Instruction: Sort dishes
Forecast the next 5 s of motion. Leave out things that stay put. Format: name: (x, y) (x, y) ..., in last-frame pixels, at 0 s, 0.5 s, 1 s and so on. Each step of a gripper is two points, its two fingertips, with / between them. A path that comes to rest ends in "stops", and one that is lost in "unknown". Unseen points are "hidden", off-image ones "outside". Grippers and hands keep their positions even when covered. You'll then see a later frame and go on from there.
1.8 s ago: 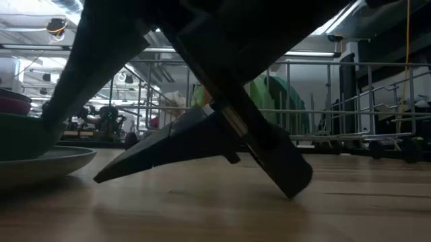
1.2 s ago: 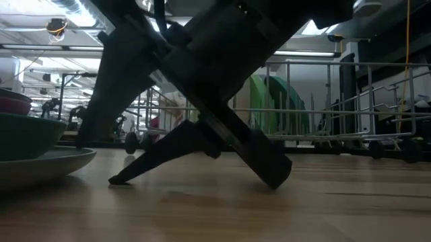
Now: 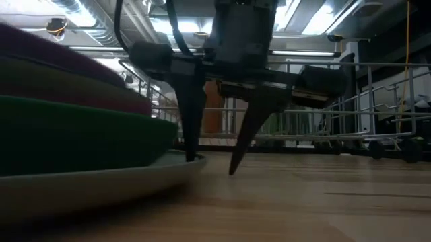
purple plate: (30, 57) (44, 56) (44, 56) (44, 55) (29, 49) (24, 35) (68, 23) (111, 10) (196, 3) (247, 3) (265, 27)
blue patterned plate with cream underside: (40, 84) (51, 83) (51, 83) (51, 83) (52, 81) (54, 77) stops
pink plate: (40, 105) (51, 104) stops
large grey plate: (77, 182) (86, 184) (86, 184) (86, 184) (85, 183) stops
robot's right gripper: (191, 154)/(231, 164) (196, 154)/(233, 163) (193, 153)/(230, 162) (192, 152)/(229, 162) (192, 151)/(229, 161) (191, 150)/(229, 160) (231, 84)/(269, 92) outside outside outside outside

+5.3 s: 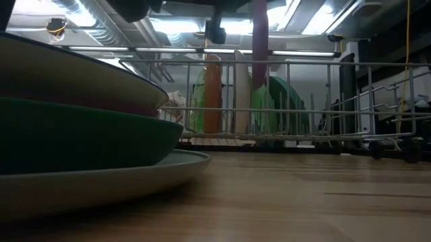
purple plate: (260, 42) (257, 60) (257, 65) (258, 65) (259, 66) (259, 67) (259, 70) (258, 74) (258, 77) (259, 82) (257, 87)
robot's left gripper: outside (253, 20)/(253, 20) (253, 27)/(254, 25) (253, 27)/(254, 26) (256, 26)/(257, 25) (256, 26)/(257, 24) (257, 26)/(258, 25) (257, 37)/(258, 35) (256, 39)/(262, 33) (253, 37)/(264, 30) (249, 51)/(259, 45)

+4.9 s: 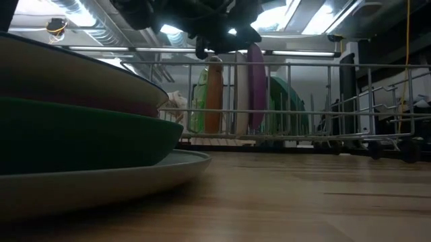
robot's left gripper: (249, 48)/(259, 42) (252, 43)/(261, 40) (251, 46)/(261, 44) (251, 48)/(260, 47) (254, 40)/(263, 40) (240, 13)/(250, 14) outside outside outside outside outside
robot's right gripper: outside outside (260, 17)/(270, 24) (243, 39)/(253, 47) (247, 49)/(257, 56) (244, 42)/(254, 49) outside/(259, 9) outside outside (137, 10)/(165, 53) (140, 42)/(163, 78)

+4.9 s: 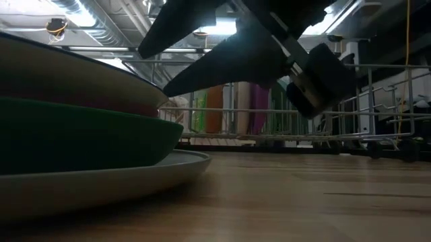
blue patterned plate with cream underside: (54, 76) (54, 76) (76, 60) (93, 44) (86, 27) (74, 34) (76, 15) (77, 3) hidden hidden (277, 5)
pink plate: (48, 106) (48, 106) (61, 102) (70, 95) (68, 75) (51, 96) stops
green shallow bowl: (64, 136) (64, 136) (73, 134) (81, 132) stops
robot's right gripper: (139, 41)/(162, 77) (154, 63)/(180, 98) (153, 63)/(180, 98) (152, 61)/(179, 97) (160, 68)/(164, 72) (144, 25)/(147, 28) (191, 6)/(193, 8) outside outside outside outside

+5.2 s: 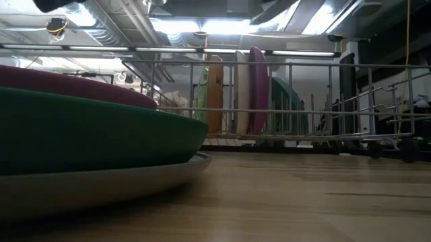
blue patterned plate with cream underside: (277, 5) (304, 2) (347, 30) (356, 61) (350, 73) (349, 73) (350, 73) stops
robot's left gripper: outside (112, 17)/outside (115, 18)/(113, 0) (122, 23)/(122, 7) (132, 31)/(133, 18) outside outside (354, 10)/(370, 2) (337, 54)/(348, 52) (327, 65)/(338, 65) (326, 67)/(336, 67)
robot's right gripper: outside outside (400, 5)/(401, 6) (382, 39)/(384, 39) (371, 47)/(373, 47) (372, 47)/(374, 47) (373, 47)/(374, 48) (373, 48)/(374, 48) (373, 44)/(375, 45) (372, 44)/(374, 44) (370, 43)/(373, 44)

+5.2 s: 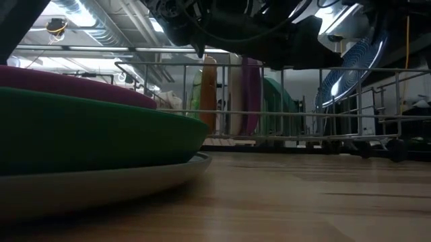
blue patterned plate with cream underside: (352, 70) (352, 70) (351, 70) (351, 70) (349, 70) (346, 69) (347, 70) (347, 69) (344, 69) (339, 70) (338, 71)
robot's right gripper: (370, 43)/(373, 44) (370, 42)/(374, 43) (370, 41)/(375, 42) (369, 40)/(374, 41) (368, 38)/(375, 40) (361, 39)/(367, 41) (366, 40)/(372, 41) (365, 36)/(371, 38) (358, 31)/(372, 35) (350, 40)/(364, 43) (349, 46)/(360, 48)

